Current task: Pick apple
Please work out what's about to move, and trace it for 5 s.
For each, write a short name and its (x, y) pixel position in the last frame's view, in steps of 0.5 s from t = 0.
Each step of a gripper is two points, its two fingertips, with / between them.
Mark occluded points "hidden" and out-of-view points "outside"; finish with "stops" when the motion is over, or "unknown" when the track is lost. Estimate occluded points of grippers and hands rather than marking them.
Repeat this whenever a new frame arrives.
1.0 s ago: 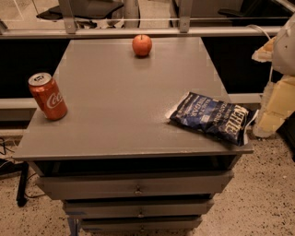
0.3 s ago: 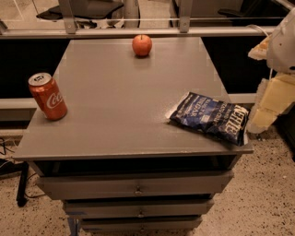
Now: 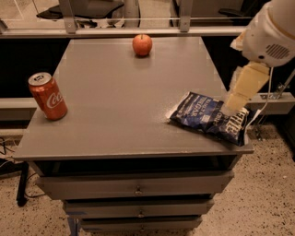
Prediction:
robot gripper: (226, 112)/(232, 46) (196, 85)/(211, 33) (173, 66)/(198, 30) (163, 62)/(188, 34) (154, 61)/(182, 35) (142, 56)/(171, 34) (133, 48)/(161, 30) (128, 44)/(154, 30) (129, 47)/(150, 35) (130, 49)/(147, 38) (134, 47)/(145, 37)

